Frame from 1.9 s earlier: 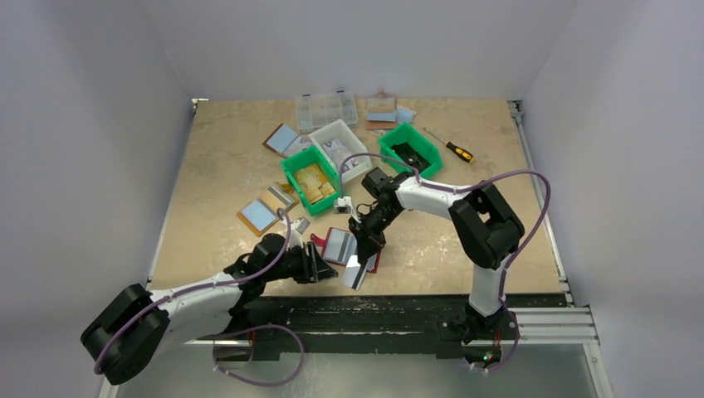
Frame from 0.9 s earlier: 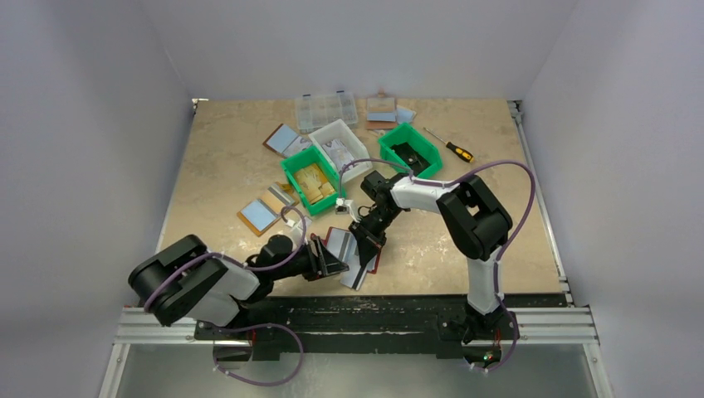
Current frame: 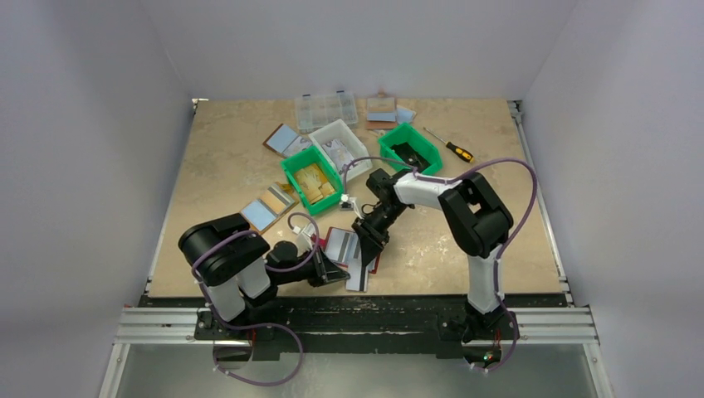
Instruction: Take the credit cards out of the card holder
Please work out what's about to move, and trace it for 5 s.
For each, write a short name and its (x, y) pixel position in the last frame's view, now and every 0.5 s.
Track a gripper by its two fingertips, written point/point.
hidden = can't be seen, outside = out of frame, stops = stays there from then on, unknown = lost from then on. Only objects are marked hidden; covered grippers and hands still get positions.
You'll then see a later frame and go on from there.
silver card with black stripe: (357, 275) (358, 270) (362, 251) (362, 249) (368, 221) hidden hidden hidden hidden hidden hidden
left gripper: (349, 274)/(350, 277) (351, 269)/(352, 272) (356, 251)/(356, 255) (355, 245)/(355, 250) (339, 216)/(334, 227) (314, 192)/(310, 217) (302, 188)/(300, 221) (298, 185)/(297, 218) (294, 183)/(294, 216) (289, 181)/(291, 214) (286, 180)/(288, 213)
right gripper: (362, 264)/(367, 264) (375, 246)/(398, 233) (375, 244)/(398, 234) (371, 246)/(381, 242) (373, 218)/(378, 218) (375, 171)/(379, 173) (365, 152)/(369, 154) (348, 155)/(352, 157) (339, 158)/(344, 160) (334, 161)/(338, 162) (331, 161)/(336, 162)

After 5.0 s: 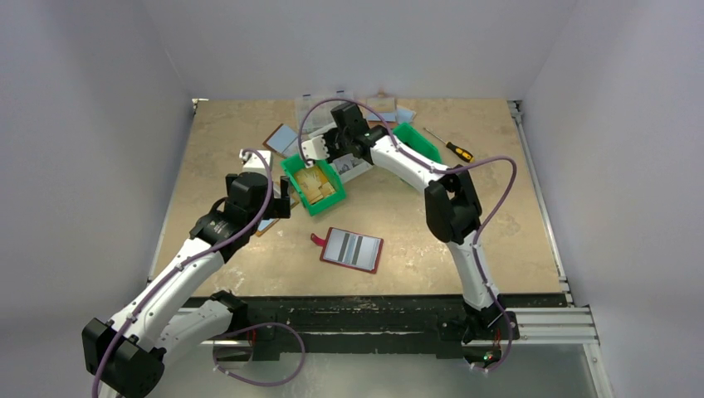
left gripper: (286, 180)/(288, 213) (285, 180)/(287, 213) (285, 180)/(287, 213) (286, 180)/(288, 213) (310, 196)/(314, 225) (342, 227)/(350, 255) (341, 220)/(347, 248) (339, 220)/(347, 246) (336, 223)/(346, 249) stops
right gripper: (331, 161)/(336, 162) (329, 164)/(334, 165) (322, 139)/(334, 171) (335, 123)/(344, 167) (385, 189)/(383, 223) (401, 194)/(393, 223) (386, 209)/(380, 230) (372, 227)/(372, 236) (363, 242)/(366, 246) stops

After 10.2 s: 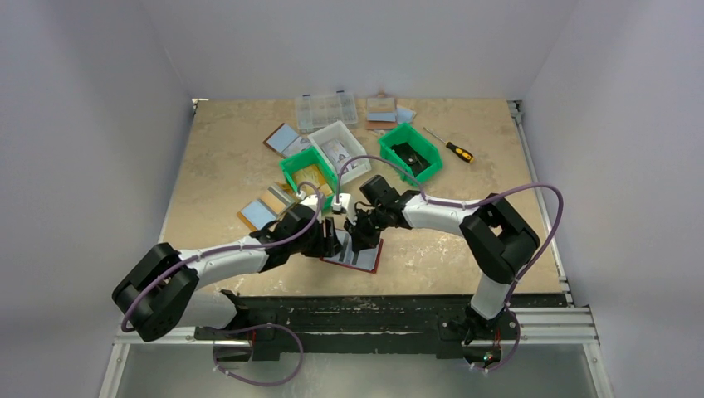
red card holder: (352, 251) (356, 248) (362, 245) (365, 243) (365, 243) (366, 243) (365, 244) (361, 242) (360, 233) (363, 231) (364, 228)
gray card with black stripe: (365, 253) (369, 249) (375, 245) (378, 242) (378, 242) (379, 242) (378, 243) (374, 241) (373, 233) (375, 231) (376, 227)
left gripper: (331, 220)/(341, 247) (330, 219)/(346, 246) (330, 218)/(351, 244) (327, 216)/(356, 242) (330, 213)/(360, 234) (339, 217)/(361, 231) (352, 230)/(358, 235) (353, 231)/(356, 235) (357, 226)/(359, 231) (360, 224)/(362, 228) (362, 223)/(363, 227)
right gripper: (352, 250)/(356, 252) (356, 247)/(360, 249) (361, 243)/(365, 245) (364, 241)/(368, 243) (364, 241)/(368, 243) (366, 240)/(370, 242) (369, 237)/(373, 239) (369, 237)/(373, 239) (369, 241)/(373, 244) (371, 237)/(374, 240) (371, 232)/(374, 235)

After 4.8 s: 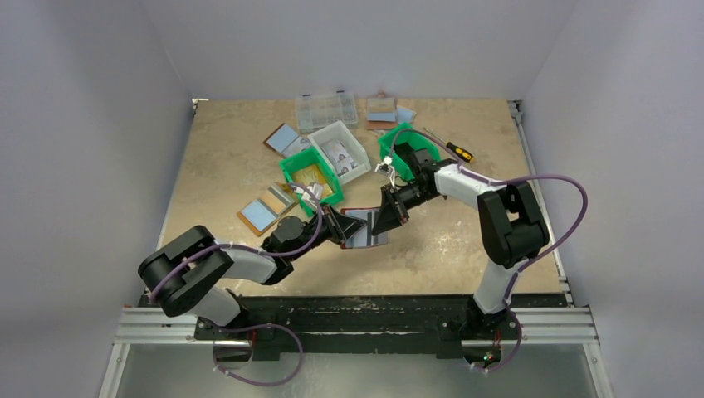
red card holder: (364, 228) (363, 228) (364, 229) (367, 231) (373, 233) (376, 236) (377, 237) (376, 237) (376, 239) (378, 245) (379, 248)
gray card with black stripe: (376, 228) (376, 227) (376, 228) (379, 229) (385, 231) (388, 233) (389, 234) (388, 234) (388, 236) (390, 241) (391, 245)
left gripper: (362, 221)/(363, 225) (362, 226)/(363, 230) (357, 232)/(359, 236) (352, 235)/(354, 240) (349, 237)/(351, 242) (353, 233)/(356, 237) (358, 230)/(360, 234) (361, 231)/(362, 236) (361, 233)/(364, 238) (363, 237)/(365, 241) (364, 240)/(366, 244)

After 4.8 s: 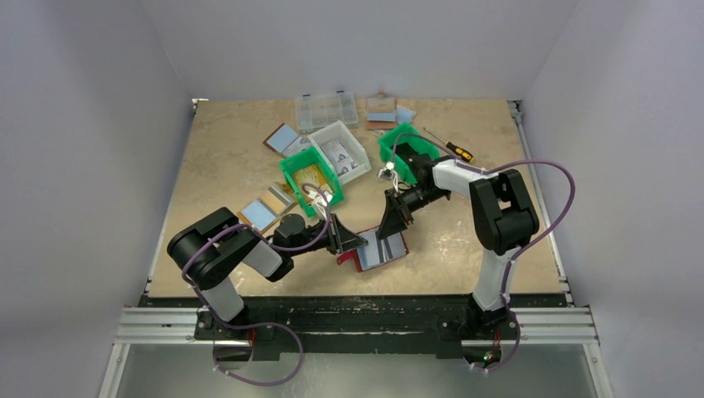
red card holder: (380, 248) (378, 248) (377, 248) (374, 248) (368, 251) (362, 255) stops
gray card with black stripe: (392, 245) (390, 245) (389, 245) (387, 246) (385, 242) (384, 236) (387, 237) (390, 233) stops
left gripper: (364, 240)/(366, 244) (363, 240)/(365, 244) (361, 240)/(363, 245) (358, 241)/(360, 245) (350, 244)/(352, 248) (341, 245)/(343, 250) (328, 218)/(318, 234) (346, 212)/(333, 236) (369, 209)/(359, 233) (378, 209)/(369, 234) (387, 216)/(380, 238)
right gripper: (377, 236)/(381, 240) (376, 236)/(379, 238) (376, 237)/(379, 239) (376, 237)/(379, 240) (381, 232)/(384, 235) (390, 224)/(393, 227) (394, 228)/(397, 232) (398, 226)/(400, 230) stops

